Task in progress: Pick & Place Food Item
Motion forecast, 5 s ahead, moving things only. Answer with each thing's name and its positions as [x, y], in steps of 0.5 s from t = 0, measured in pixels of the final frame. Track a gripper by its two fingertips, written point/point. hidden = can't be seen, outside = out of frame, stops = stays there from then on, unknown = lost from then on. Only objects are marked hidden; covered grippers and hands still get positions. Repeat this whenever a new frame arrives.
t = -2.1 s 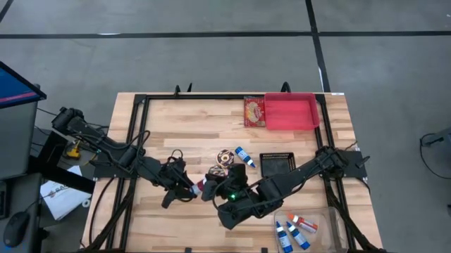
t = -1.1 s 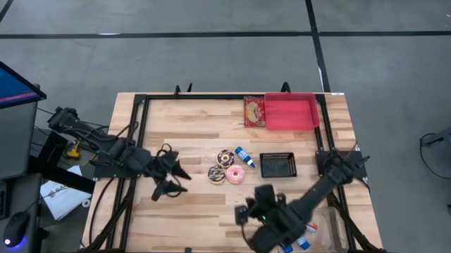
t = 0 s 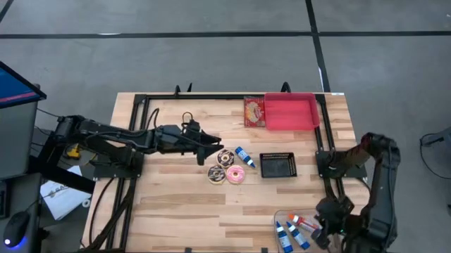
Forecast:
red glue bottle: [320, 233] [329, 228] [308, 231] [299, 227] stops
robot's left gripper: [221, 140]/[223, 146] [220, 144]/[222, 150] [216, 159]/[218, 168] [215, 160]/[215, 171] [196, 152]/[196, 163] [189, 157]/[190, 168] [189, 160]/[189, 171] stops
robot's right gripper: [316, 218]/[316, 218] [321, 221]/[321, 221] [305, 225]/[307, 220] [269, 175]/[274, 171] [243, 158]/[246, 154] [241, 158]/[244, 155] [244, 164]/[251, 156] stops

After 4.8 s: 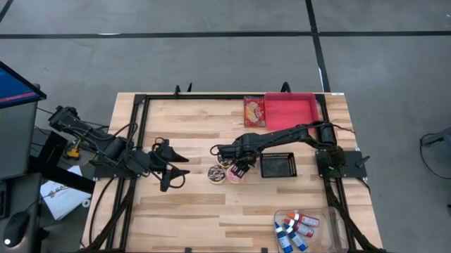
blue glue bottle: [245, 157] hidden hidden [245, 157] [245, 157] hidden hidden [268, 185] [291, 211] [302, 226] [299, 230]
robot's right gripper: [246, 166]/[251, 159] [247, 168]/[252, 161] [246, 166]/[252, 160] [247, 163]/[250, 159] [248, 162]/[250, 158] [247, 158]/[250, 155] [241, 152]/[243, 149] [274, 194]/[277, 191] [312, 230]/[315, 227] [316, 239]/[320, 236] [309, 241]/[314, 236]

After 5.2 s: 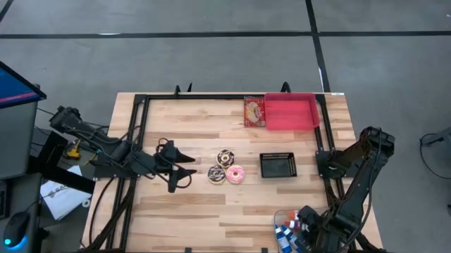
blue glue bottle: [302, 235] [310, 241] [314, 242] stops
robot's left gripper: [195, 160]/[196, 170] [212, 132]/[216, 136] [223, 112]/[226, 114] [206, 118]/[208, 127] [189, 130]/[193, 140] [189, 136]/[191, 146] stops
robot's right gripper: [306, 240]/[310, 236] [291, 228]/[296, 225] [279, 202]/[282, 200] [252, 162]/[255, 158] [240, 138]/[244, 134] [246, 132]/[248, 128] [245, 128]/[247, 124] [247, 130]/[249, 126] [249, 126]/[251, 122] [249, 124]/[251, 121] [248, 125]/[248, 125]

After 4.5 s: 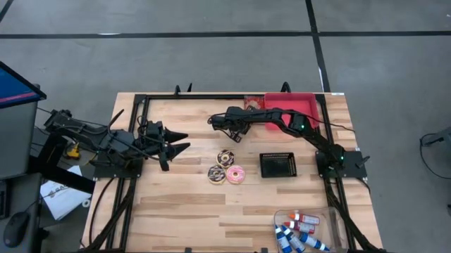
red snack packet: [254, 112] [250, 116] [247, 119] hidden hidden [283, 96] [295, 104] [304, 113] [293, 114] [285, 114] [285, 114]
robot's left gripper: [189, 135]/[191, 143] [189, 136]/[191, 144] [189, 137]/[191, 145] [189, 137]/[191, 145] [189, 137]/[191, 144] [189, 137]/[191, 144] [189, 137]/[191, 145] [190, 140]/[191, 147] [189, 146]/[190, 153] [189, 146]/[190, 153] [187, 158]/[187, 166]
robot's right gripper: [249, 124]/[251, 121] [248, 125]/[248, 125] [239, 128]/[239, 128] [250, 112]/[250, 112] [269, 92]/[269, 92] [286, 79]/[286, 79] [310, 101]/[310, 101] [310, 104]/[310, 104] [285, 104]/[285, 104] [279, 96]/[283, 95] [252, 116]/[255, 114]

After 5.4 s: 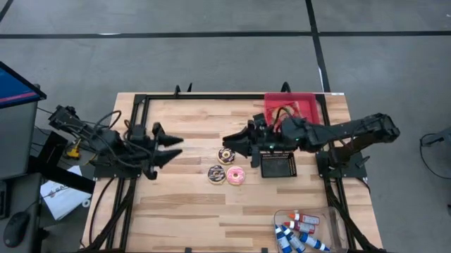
robot's left gripper: [184, 141]/[183, 151] [177, 143]/[175, 155] [181, 144]/[180, 152] [176, 155]/[175, 160] [180, 161]/[179, 164] [182, 163]/[181, 166] stops
robot's right gripper: [222, 143]/[223, 139] [230, 152]/[232, 149] [234, 157]/[237, 154] [235, 157]/[238, 155] [236, 147]/[239, 144] [232, 149]/[235, 146] [229, 153]/[231, 150] [223, 164]/[224, 161] [231, 182]/[232, 179] [241, 185]/[243, 181] [232, 187]/[234, 184]

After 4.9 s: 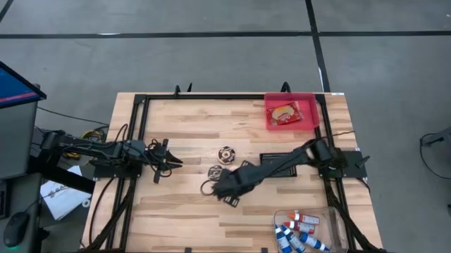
robot's right gripper: [236, 185]/[238, 181] [237, 184]/[239, 181] [231, 190]/[236, 181] [238, 191]/[239, 180] [240, 190]/[240, 179] [239, 185]/[240, 174] [235, 186]/[236, 175] stops

